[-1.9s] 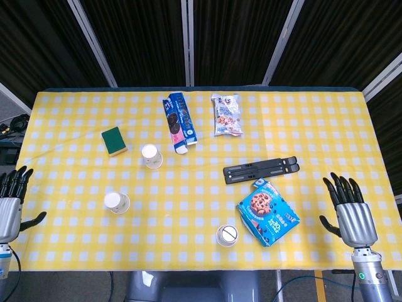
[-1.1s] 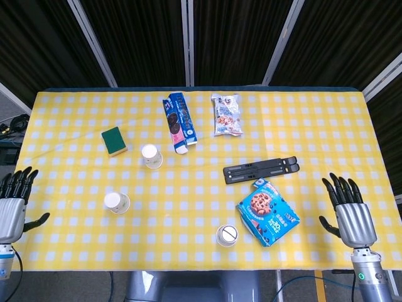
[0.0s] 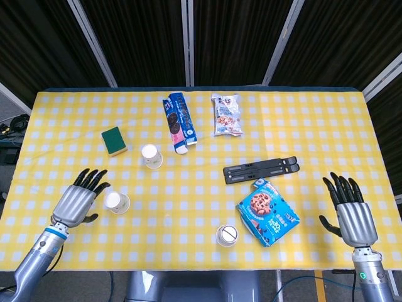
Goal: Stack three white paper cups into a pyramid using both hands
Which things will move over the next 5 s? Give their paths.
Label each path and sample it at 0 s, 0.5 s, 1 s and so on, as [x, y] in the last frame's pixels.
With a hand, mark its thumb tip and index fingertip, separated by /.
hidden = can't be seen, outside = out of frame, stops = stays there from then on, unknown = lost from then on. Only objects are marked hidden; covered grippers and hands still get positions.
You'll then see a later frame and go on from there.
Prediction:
white paper cup: [117, 203] [117, 203] [123, 195] [146, 182] [170, 165] [176, 158] stops
left robot hand: [97, 215]/[109, 185] [109, 209]/[121, 187] [115, 202]/[125, 183] [138, 188]/[148, 171] [164, 171]/[175, 154] [171, 163]/[182, 144] [168, 165]/[181, 137] [149, 171]/[159, 135] [110, 191]/[114, 152] [83, 207]/[80, 168] [74, 209]/[70, 169]
right robot hand: [320, 216]/[323, 178] [322, 216]/[325, 177] [322, 215]/[327, 177] [326, 214]/[333, 175] [331, 212]/[339, 173] [333, 211]/[341, 172] [332, 211]/[341, 172] [331, 211]/[339, 172] [326, 214]/[332, 175] [292, 237]/[283, 199] [253, 253]/[234, 220]

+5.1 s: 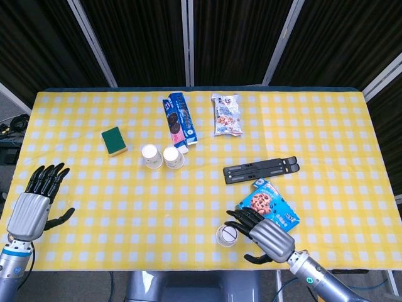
white paper cup with black line: [227, 235] [227, 235] [227, 235] [227, 235] [222, 220] [209, 195] [187, 182] [182, 186] [177, 203] stops
left robot hand: [73, 209]/[68, 169] [75, 210]/[70, 170] [75, 211]/[72, 171] [75, 211]/[71, 170] [74, 209]/[70, 169] [73, 206]/[68, 166] [71, 203]/[65, 162] stops
right robot hand: [245, 256]/[225, 223] [234, 250]/[217, 221] [232, 245]/[218, 223] [233, 243]/[222, 226] [229, 228]/[218, 211] [214, 204]/[205, 185] [192, 191]/[182, 172] [186, 193]/[177, 175] [182, 211]/[172, 193] [190, 215]/[177, 190] [233, 208]/[222, 174]

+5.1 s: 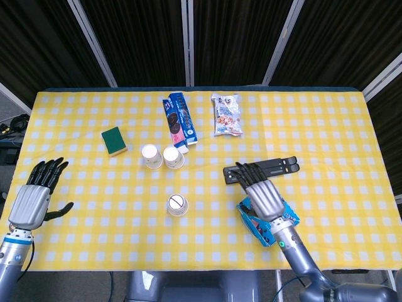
white paper cup with black line: [177, 205] [177, 205] [177, 205] [177, 205] [177, 204] [173, 194] [159, 160] [158, 148] stops
left robot hand: [73, 203]/[68, 162] [87, 206]/[87, 162] [130, 201]/[145, 174] [160, 209]/[180, 184] [170, 211]/[187, 191] [166, 200]/[180, 183] [151, 168]/[162, 149] [152, 154]/[160, 136] [153, 155]/[163, 133] [150, 158]/[162, 117] [131, 158]/[139, 115]
right robot hand: [241, 206]/[231, 171] [305, 211]/[307, 174] [318, 209]/[327, 169] [325, 207]/[337, 167] [327, 207]/[341, 166] [327, 208]/[341, 167] [326, 207]/[339, 167] [328, 205]/[340, 165] [329, 204]/[343, 164] [327, 205]/[340, 165] [325, 208]/[336, 168]

